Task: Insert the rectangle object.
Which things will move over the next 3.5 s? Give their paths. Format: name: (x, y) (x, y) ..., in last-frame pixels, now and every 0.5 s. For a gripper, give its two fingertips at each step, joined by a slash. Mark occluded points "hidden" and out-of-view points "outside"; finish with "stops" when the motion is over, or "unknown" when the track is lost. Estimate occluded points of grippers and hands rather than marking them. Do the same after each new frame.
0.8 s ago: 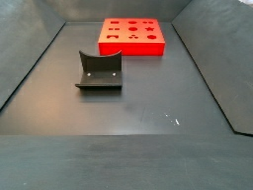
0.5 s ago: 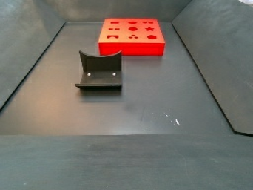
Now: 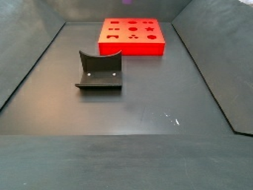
purple rectangular peg: (127, 1) (124, 6) (121, 6) (112, 6) (113, 8) (114, 9) (114, 11) (114, 14)
robot gripper: outside outside outside outside outside (109, 3)/(120, 4) (108, 5)/(119, 5) (109, 11)/(120, 11)

